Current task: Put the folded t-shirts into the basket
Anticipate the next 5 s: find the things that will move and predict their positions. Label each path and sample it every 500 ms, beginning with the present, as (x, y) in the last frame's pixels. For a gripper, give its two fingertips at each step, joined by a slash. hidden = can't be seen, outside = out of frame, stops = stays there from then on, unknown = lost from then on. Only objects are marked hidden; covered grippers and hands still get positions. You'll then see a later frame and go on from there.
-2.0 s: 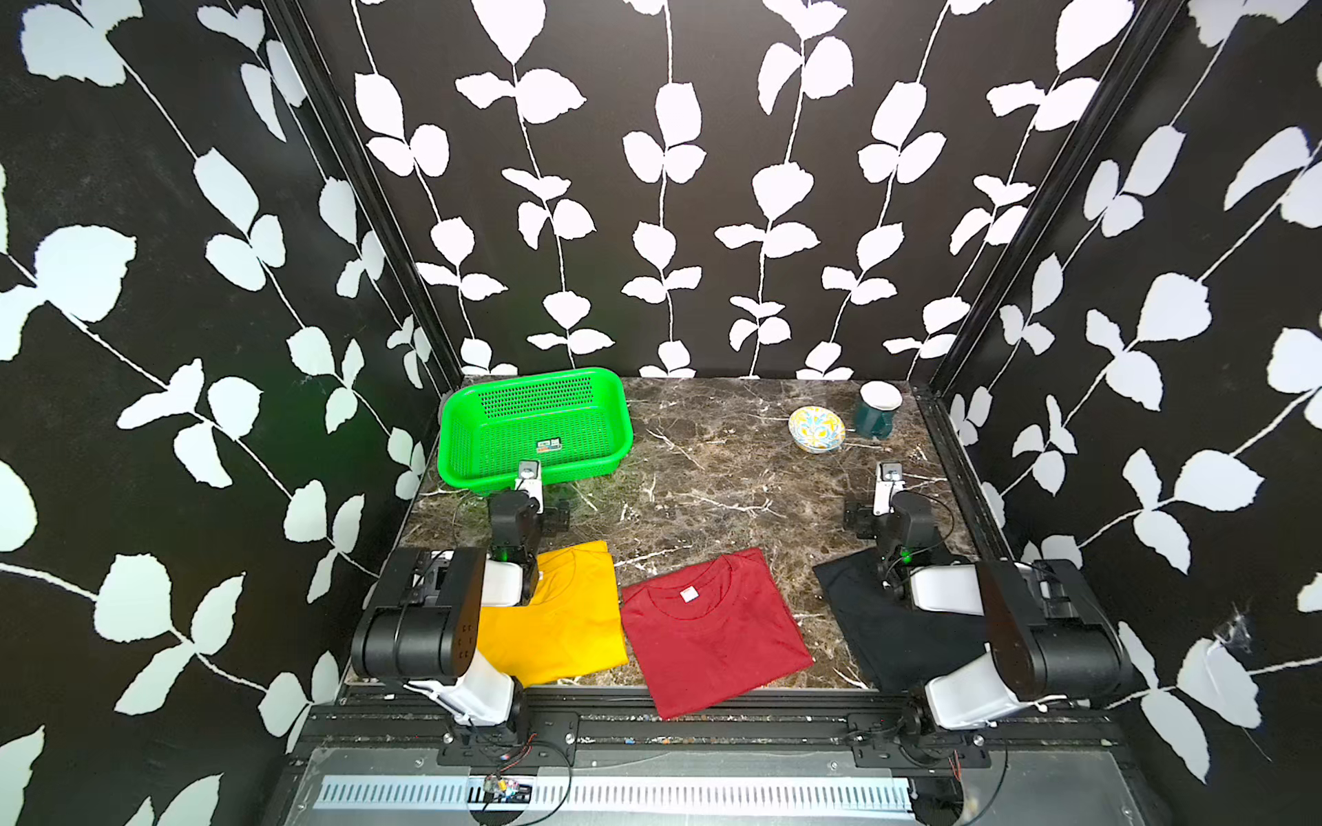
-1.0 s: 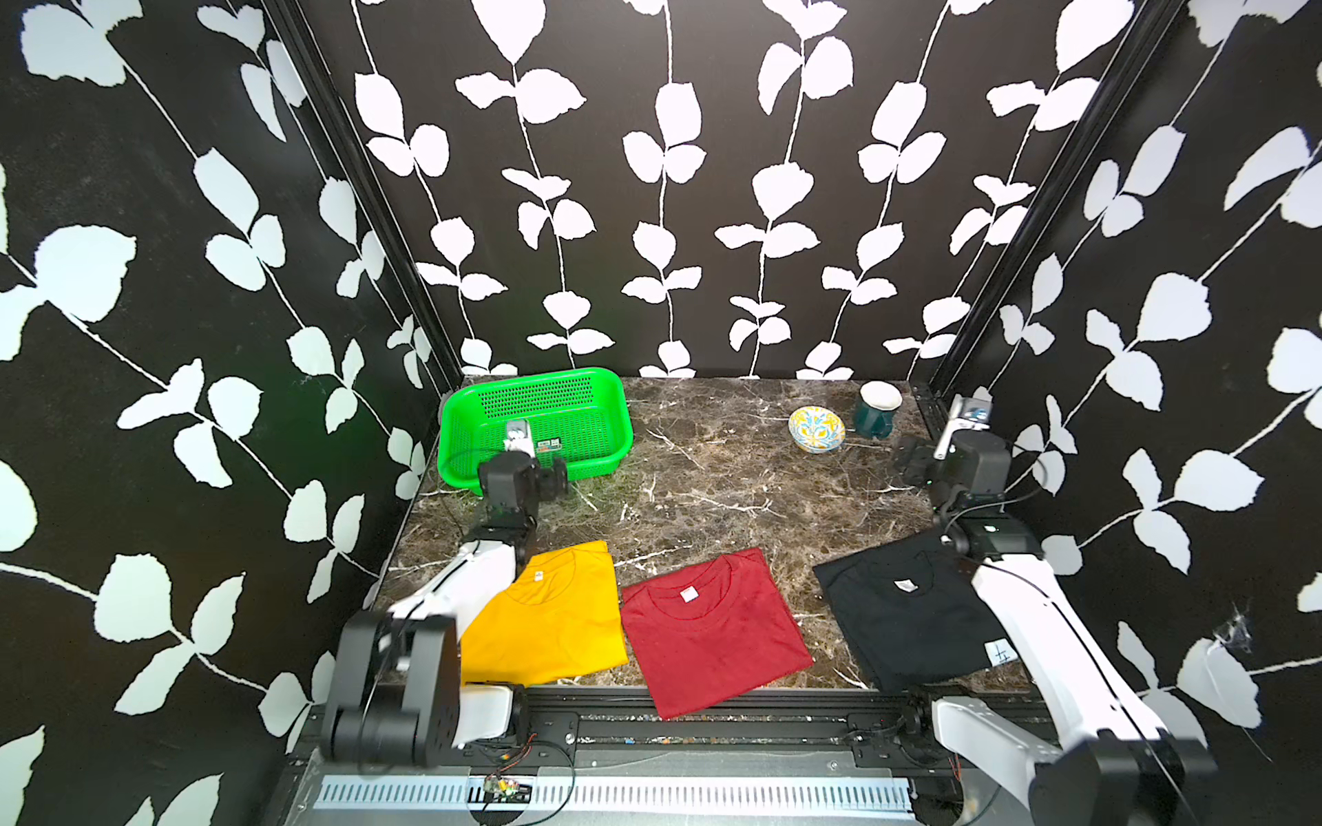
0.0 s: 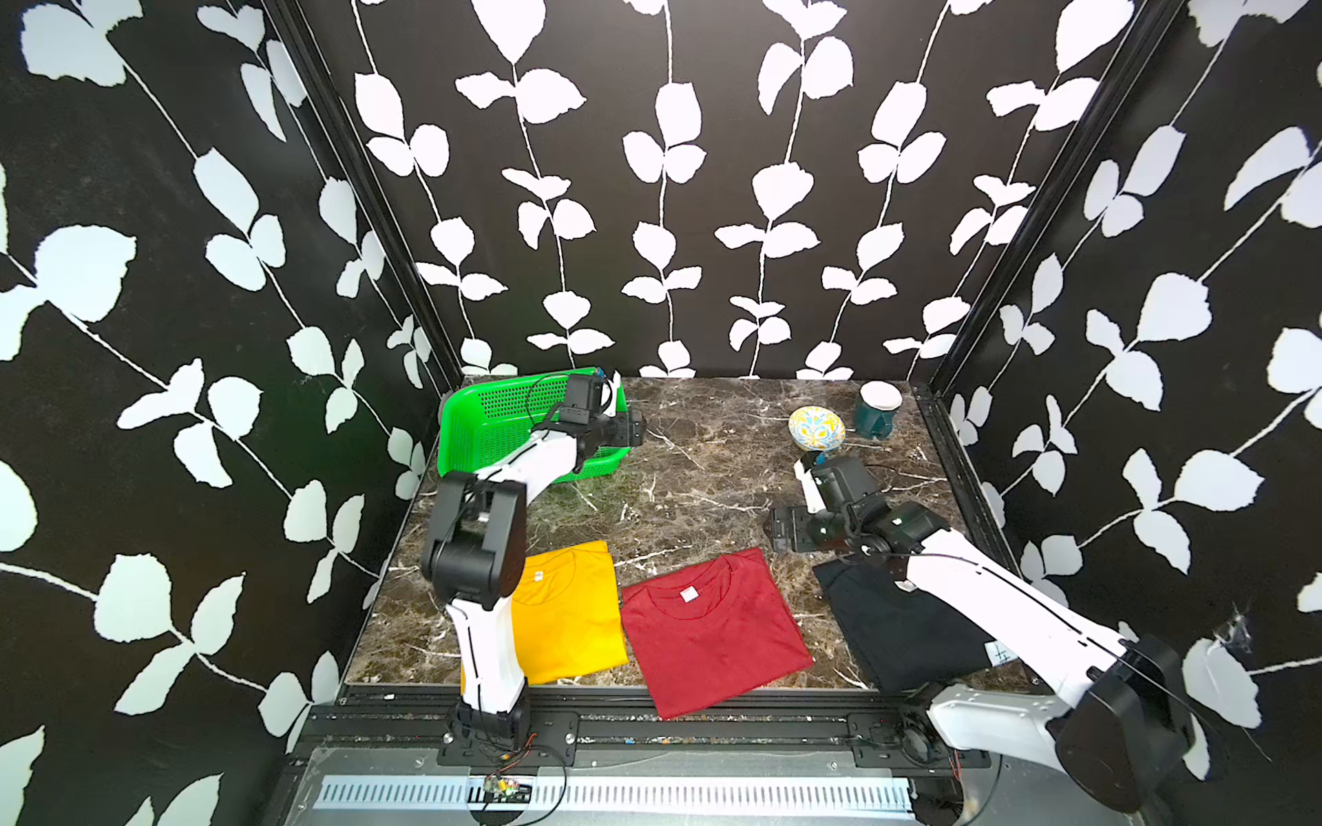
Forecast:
green plastic basket: (535, 430) (605, 434) (678, 438) stops
red folded t-shirt: (713, 630) (713, 630) (720, 629) (755, 625) (762, 624) (764, 625) (766, 627) (773, 631) (774, 633) (770, 620) (729, 532)
robot's left gripper: (611, 423)/(647, 424) (706, 438)/(741, 443) (729, 440)/(765, 446) (656, 489)/(696, 505) (670, 553)/(704, 578) (671, 591)/(697, 611) (693, 609)/(694, 610) (714, 616)/(715, 618) (722, 611)/(722, 613) (719, 596)/(719, 598) (695, 516)/(696, 517)
robot's right gripper: (764, 528)/(813, 524) (790, 523)/(843, 526) (747, 599)/(789, 595) (757, 613)/(802, 626) (778, 568)/(830, 580) (782, 538)/(835, 554) (762, 531)/(811, 552) (743, 550)/(789, 570) (776, 554)/(788, 558) (784, 539)/(786, 540) (776, 479)/(778, 481)

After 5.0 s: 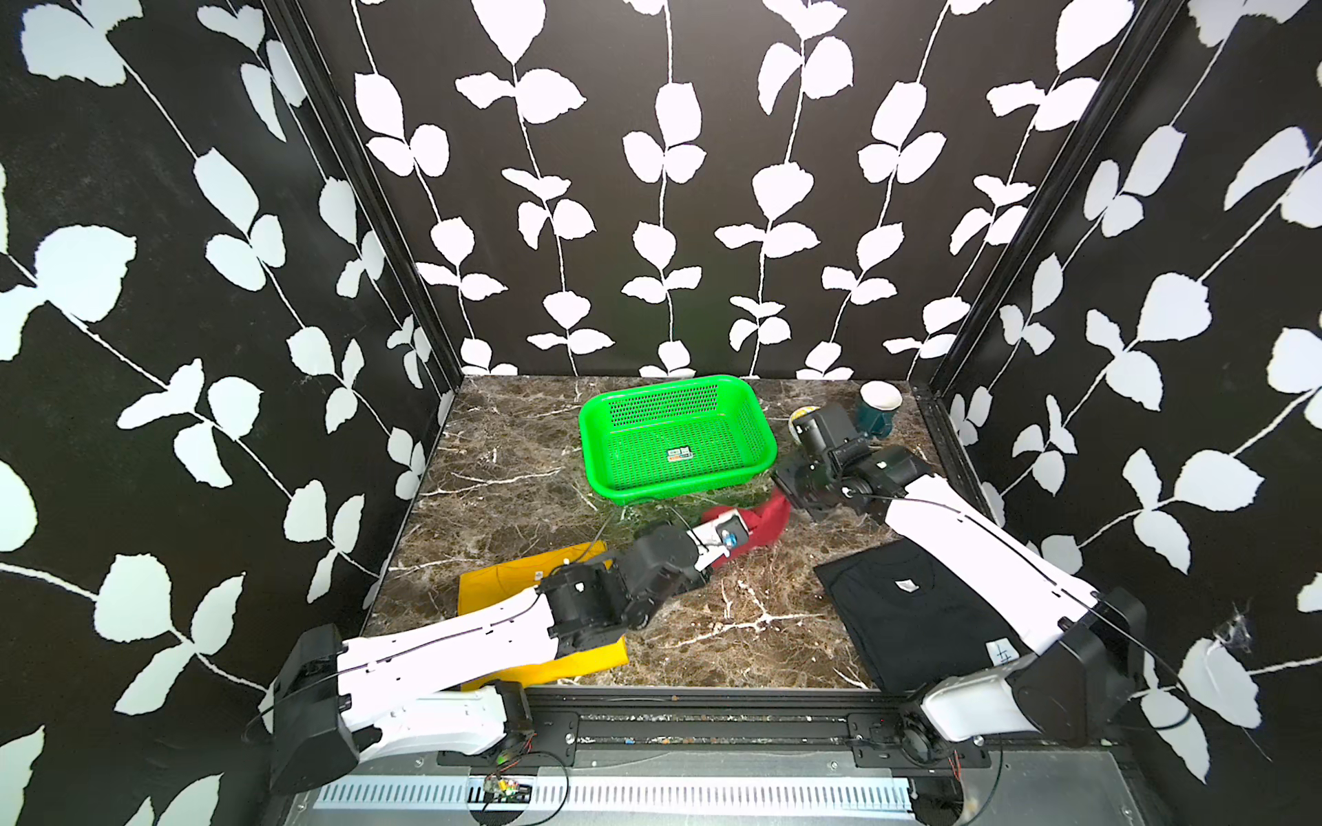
green plastic basket: (678, 438) (678, 438) (675, 438) (682, 476) (698, 536) stops
red folded t-shirt: (731, 535) (698, 489) (702, 496) (734, 539) (765, 576) (770, 558) (748, 545) (717, 545) (779, 553) (750, 563) (730, 560)
robot's left gripper: (698, 521)/(699, 523) (652, 467)/(654, 469) (647, 480)/(648, 481) (680, 537)/(681, 538) (724, 588)/(725, 590) (751, 597)/(752, 599) (706, 540)/(707, 542) (682, 547)/(683, 548) (738, 578)/(739, 580) (699, 565)/(700, 567) (661, 578)/(662, 579)
robot's right gripper: (778, 484)/(780, 487) (742, 425)/(743, 427) (729, 439)/(730, 441) (755, 478)/(757, 480) (780, 503)/(782, 505) (803, 486)/(805, 489) (779, 453)/(780, 455) (754, 462)/(755, 464) (821, 458)/(823, 461) (773, 472)/(775, 474) (731, 496)/(733, 498)

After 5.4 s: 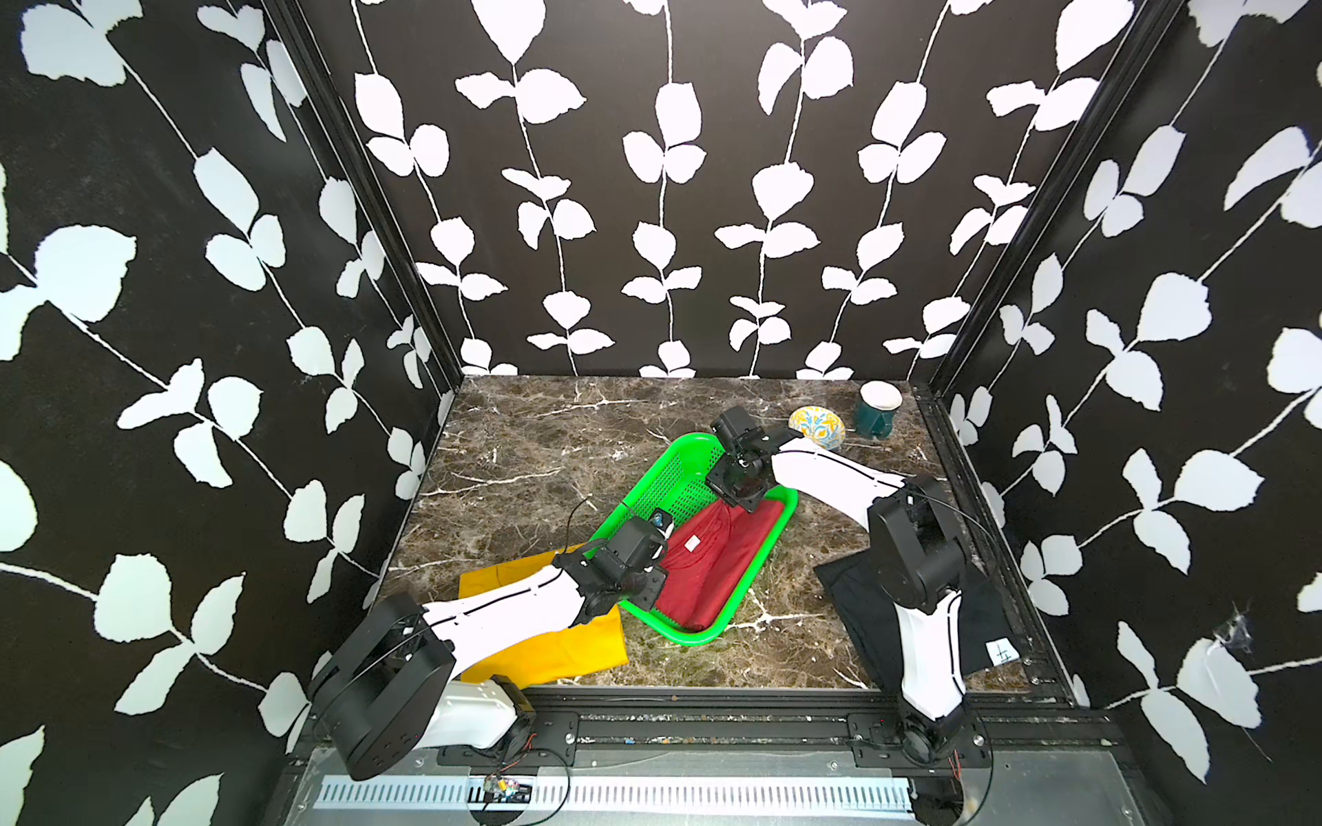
green plastic basket: (692, 537) (692, 537) (692, 537) (692, 537) (692, 536) (692, 533) (692, 529) (686, 529) (676, 501) (690, 469) (692, 468)
red folded t-shirt: (715, 558) (705, 552) (698, 545) (696, 545) (693, 545) (693, 543) (694, 539) (691, 537) (678, 511) (689, 477) (690, 477)
robot's left gripper: (649, 572)/(650, 573) (637, 560)/(638, 561) (618, 550)/(637, 558) (579, 545)/(633, 554) (541, 549)/(599, 545) (526, 557)/(585, 547) (541, 575)/(597, 566) (563, 580)/(616, 571) (552, 580)/(607, 569) (531, 591)/(588, 579) (485, 585)/(545, 565)
robot's right gripper: (720, 495)/(722, 496) (705, 480)/(707, 482) (702, 466)/(720, 478) (731, 475)/(764, 460) (744, 470)/(762, 460) (758, 453)/(765, 450) (748, 448)/(765, 438) (745, 470)/(756, 461) (747, 457)/(753, 454) (764, 437)/(771, 433) (753, 425)/(769, 415)

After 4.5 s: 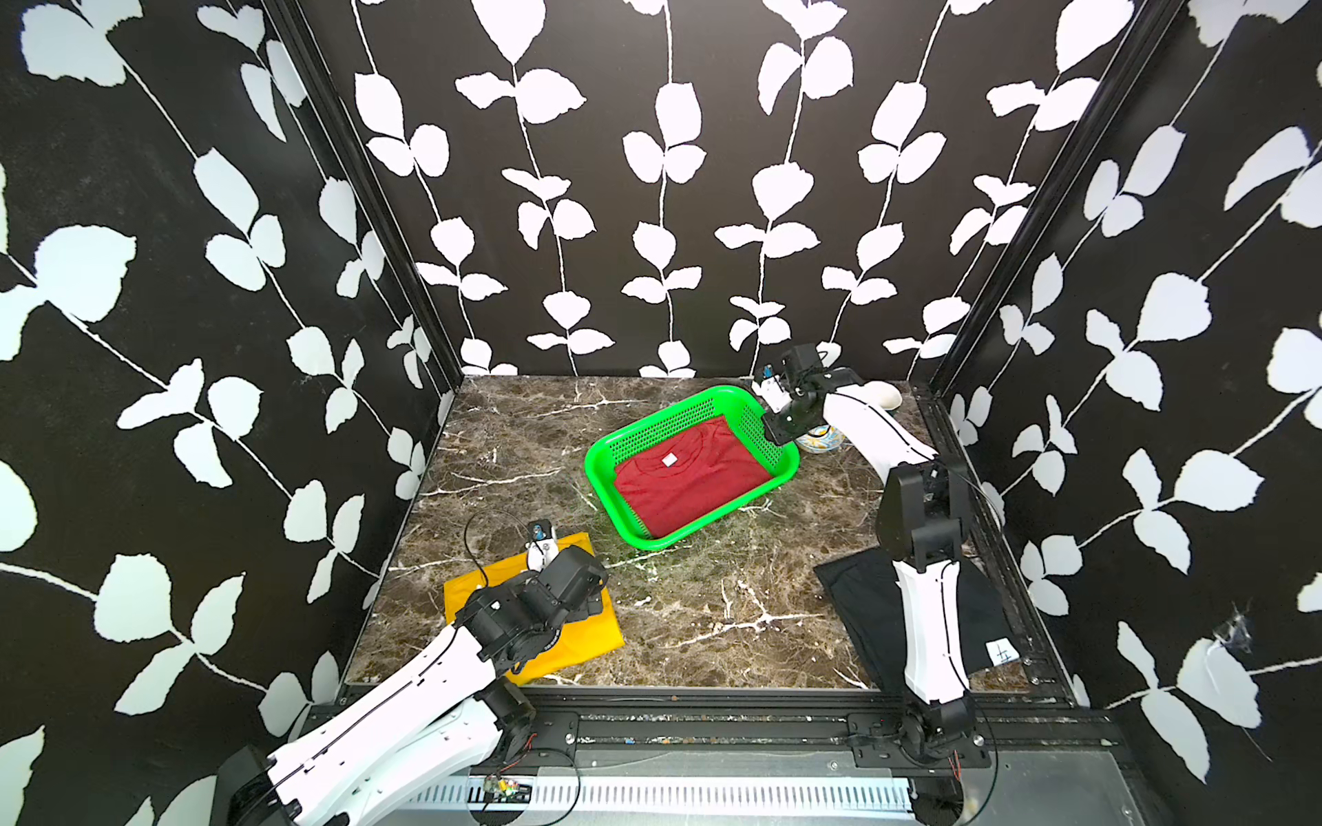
yellow folded t-shirt: (533, 615) (533, 615) (533, 615) (533, 615) (578, 617) (666, 642) (716, 643) (723, 642) (723, 642) (727, 645) (738, 648)
robot's left gripper: (529, 591)/(586, 579) (483, 584)/(544, 564) (458, 575)/(511, 540) (463, 566)/(512, 529) (478, 559)/(526, 524) (533, 578)/(582, 555) (590, 586)/(632, 580) (620, 606)/(661, 618) (617, 627)/(655, 639) (653, 646)/(663, 651) (679, 647)/(680, 648)
robot's right gripper: (764, 437)/(772, 433) (747, 424)/(764, 414) (617, 532)/(632, 511) (605, 644)/(626, 627) (660, 639)/(664, 637) (769, 644)/(774, 642) (821, 629)/(836, 631) (818, 568)/(839, 572) (784, 557)/(808, 560) (759, 546)/(782, 553) (730, 562)/(755, 571)

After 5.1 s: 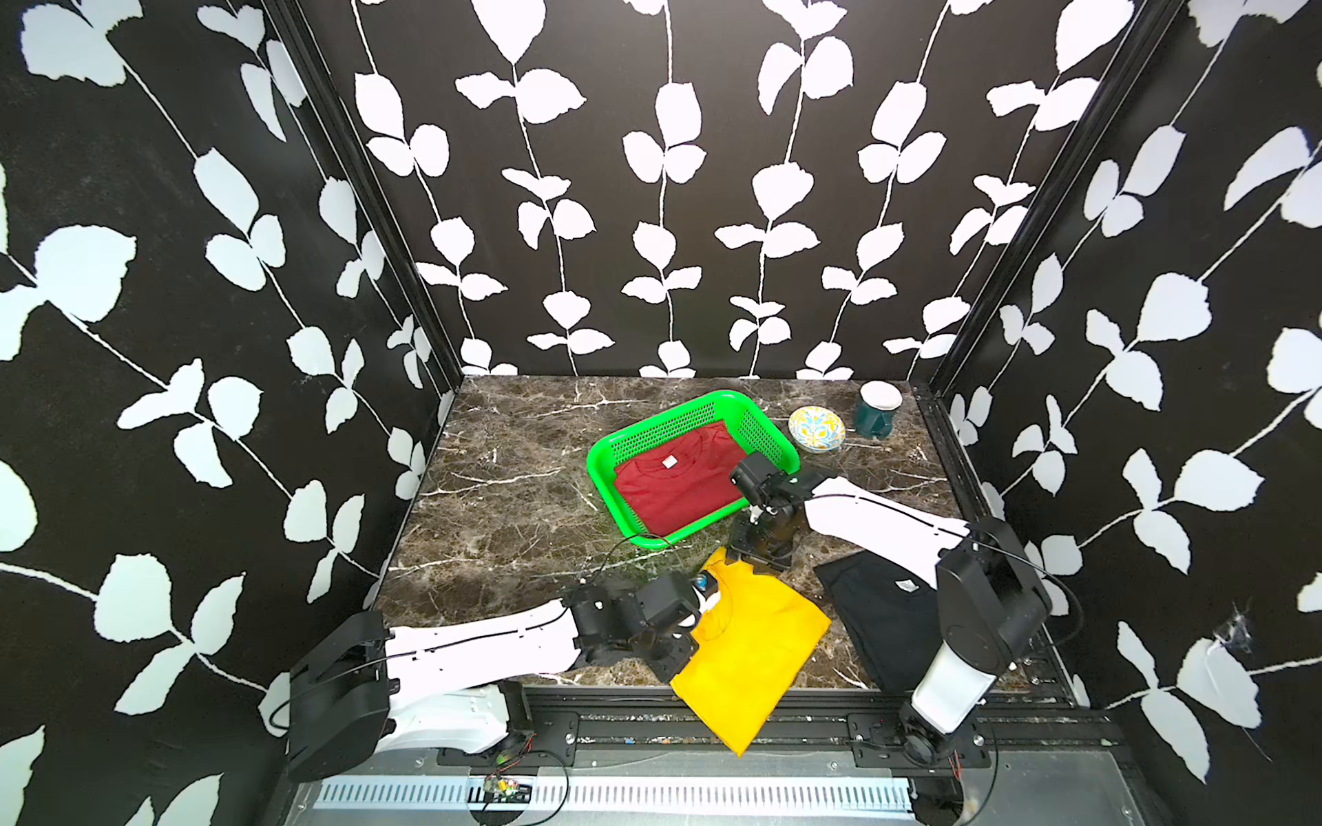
yellow folded t-shirt: (740, 648) (746, 653) (750, 655) (750, 661) (745, 640) (719, 578) (713, 521) (710, 492) (708, 480) (698, 477) (690, 473)
robot's left gripper: (685, 644)/(686, 646) (696, 647)/(696, 648) (700, 648)/(701, 649) (700, 649)/(700, 651) (697, 637)/(698, 639) (704, 557)/(705, 559) (681, 501)/(682, 502) (646, 458)/(647, 459) (644, 467)/(645, 468) (637, 463)/(638, 465) (630, 448)/(631, 449)
robot's right gripper: (726, 563)/(752, 572) (707, 569)/(745, 582) (695, 565)/(732, 578) (717, 575)/(731, 578) (731, 551)/(733, 552) (771, 499)/(773, 501) (769, 438)/(771, 440) (742, 416)/(743, 418) (721, 411)/(722, 413) stops

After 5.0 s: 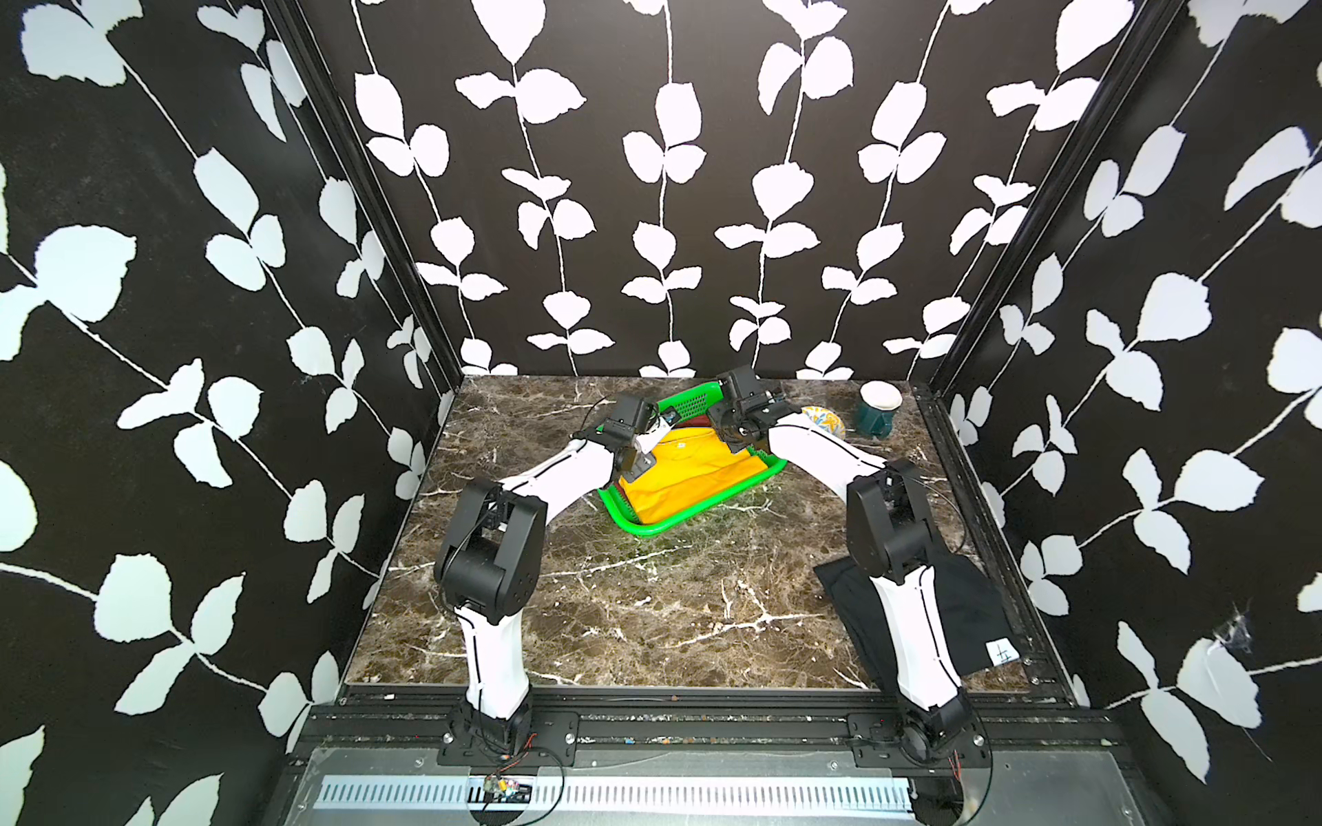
black folded t-shirt: (915, 609) (915, 609) (915, 609) (915, 609) (915, 609) (915, 609) (915, 609) (902, 606) (847, 600) (837, 599) (837, 599)
robot's left gripper: (630, 448)/(631, 449) (623, 437)/(635, 449) (671, 464)/(681, 471) (665, 516)/(671, 521) (647, 516)/(655, 522) (639, 477)/(652, 484) (735, 524)/(747, 547) (742, 554)/(757, 580) (734, 569)/(754, 593) (753, 579)/(776, 602) (752, 583)/(774, 599)
robot's right gripper: (719, 420)/(720, 422) (717, 401)/(726, 416) (726, 426)/(741, 430) (745, 477)/(750, 477) (749, 491)/(753, 490) (769, 458)/(783, 457) (884, 559)/(904, 569) (848, 593)/(859, 599) (783, 601)/(800, 608) (835, 532)/(888, 557) (841, 536)/(892, 563)

